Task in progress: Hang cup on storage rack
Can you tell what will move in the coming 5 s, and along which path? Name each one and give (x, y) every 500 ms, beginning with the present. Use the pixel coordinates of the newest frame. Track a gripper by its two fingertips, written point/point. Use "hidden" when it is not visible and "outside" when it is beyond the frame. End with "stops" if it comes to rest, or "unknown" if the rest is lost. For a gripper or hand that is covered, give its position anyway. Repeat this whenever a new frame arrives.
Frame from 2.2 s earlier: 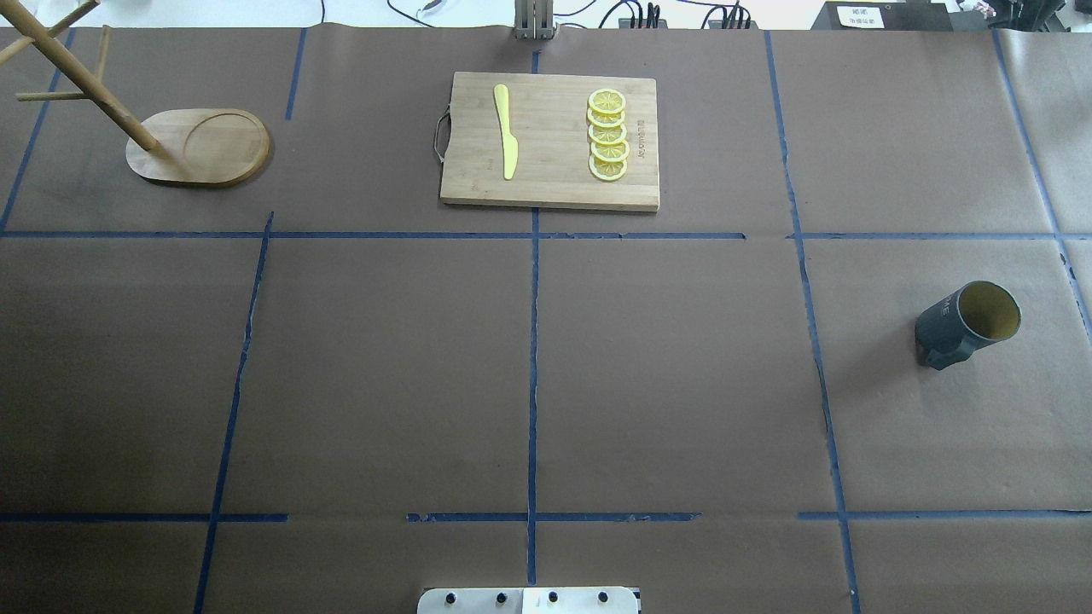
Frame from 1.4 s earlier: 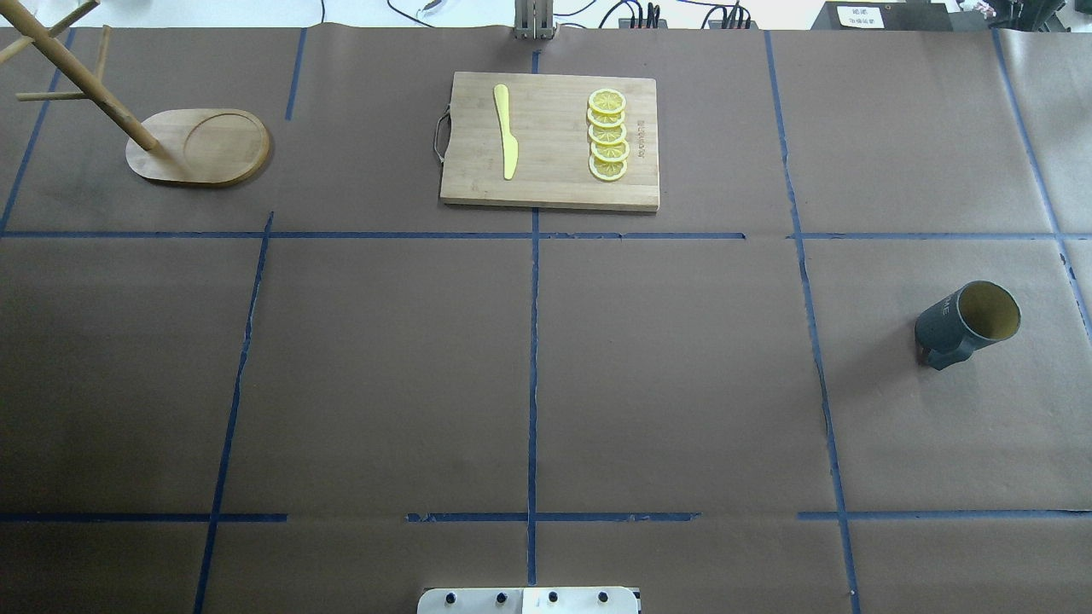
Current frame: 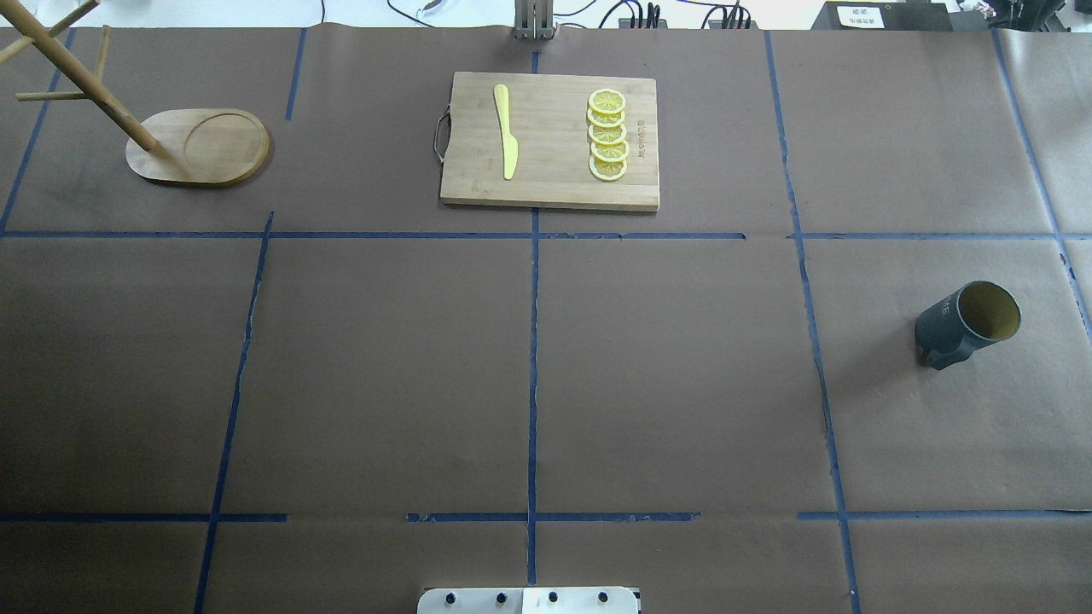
dark teal mug: (966, 324) (966, 324) (966, 324) (965, 324) (963, 324) (948, 293) (856, 219) (691, 241) (557, 298) (526, 312) (526, 316)
robot's right gripper: outside (1044, 271)/outside (1006, 302)/(1072, 307) (988, 320)/(1052, 324) (979, 315)/(1010, 317) (981, 298)/(984, 298) (895, 223)/(898, 225) (728, 244)/(731, 245) (589, 305)/(593, 307) (553, 317)/(556, 319) (546, 315)/(560, 322)

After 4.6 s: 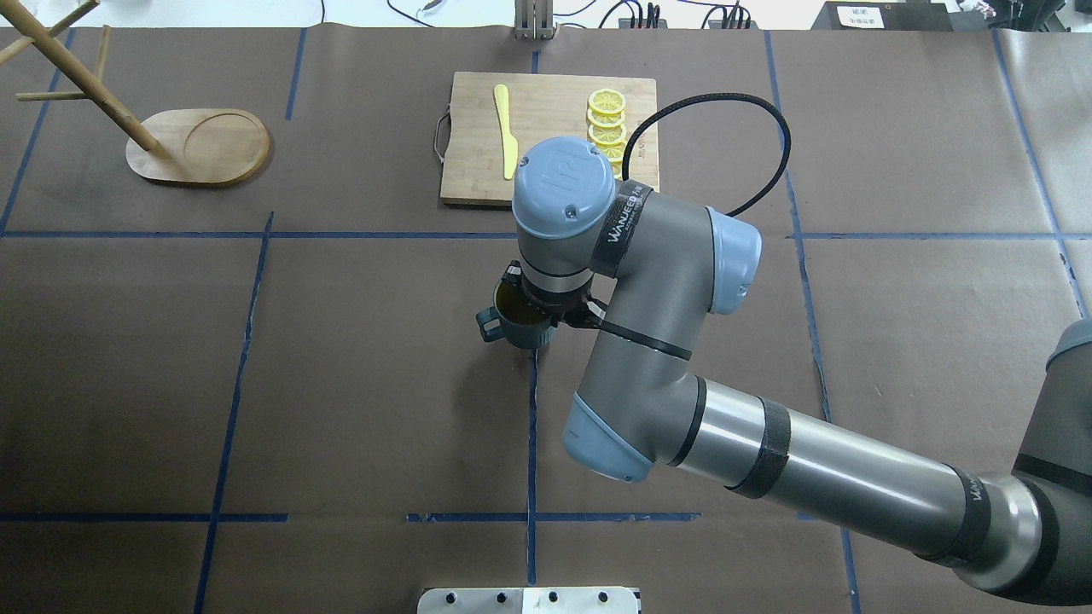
dark teal mug: (522, 314) (527, 317) (527, 317) (527, 317) (527, 317) (527, 317) (527, 317) (528, 317) (528, 317) (529, 316) (512, 269)
robot's left gripper: outside outside outside outside (165, 220)/(203, 258) (319, 239)/(346, 286) (433, 283)/(459, 334) (465, 316)/(493, 367) (483, 318)/(511, 366) (494, 330)/(509, 352) (490, 305)/(499, 314)
robot's right gripper: (553, 317)/(556, 319) (541, 313)/(561, 323) (529, 263)/(591, 296) (608, 196)/(677, 231) (750, 157)/(823, 181) (858, 159)/(932, 166) (923, 153)/(996, 155) (927, 151)/(1000, 153) stops

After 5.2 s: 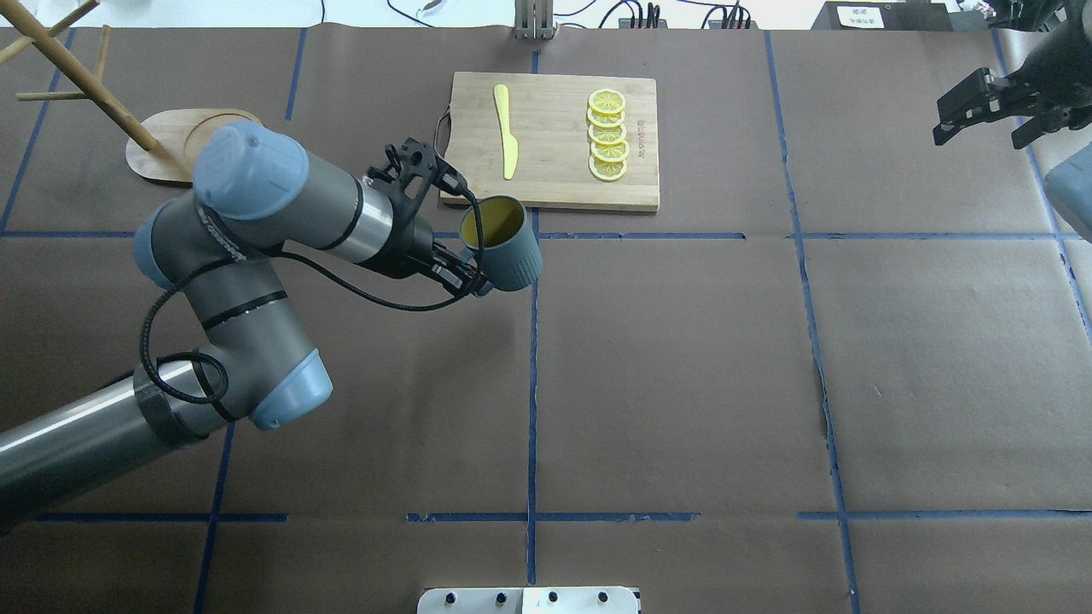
dark teal mug: (500, 244) (398, 130) (329, 78) (264, 34) (216, 10) (185, 4) (180, 3) (181, 6) (170, 9) (154, 15) (137, 22)
robot's left gripper: (471, 272)/(480, 280) (377, 171)/(389, 172) (312, 92)/(321, 83) (267, 60)/(269, 45) (230, 21)/(225, 4) outside outside outside outside (163, 14)/outside (146, 30)/(133, 14)
robot's right gripper: (941, 138)/(1015, 141) (1030, 125)/outside (1074, 132)/outside (1081, 128)/outside (1085, 125)/outside (1087, 117)/outside (1090, 111)/outside stops

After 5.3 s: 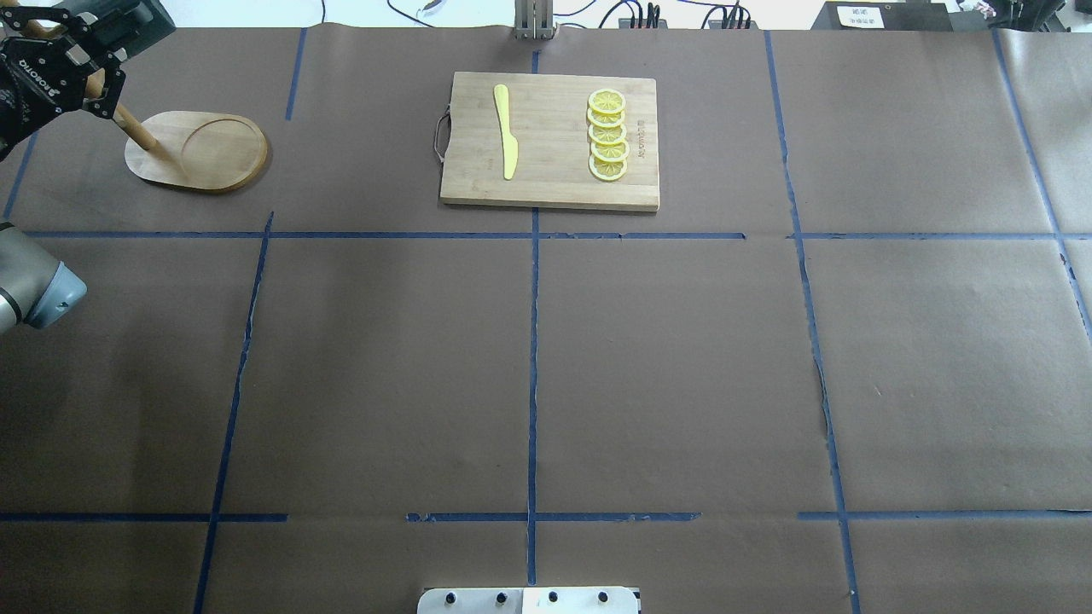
dark teal mug: (126, 27) (114, 30) (102, 33) (90, 36) stops
robot's left gripper: (142, 35)/(129, 19) (126, 49)/(113, 34) (120, 52)/(106, 36) (109, 49)/(95, 34) (108, 54)/(92, 37) (112, 75)/(62, 19) (90, 75)/(25, 6) (46, 100)/outside (12, 95)/outside outside outside

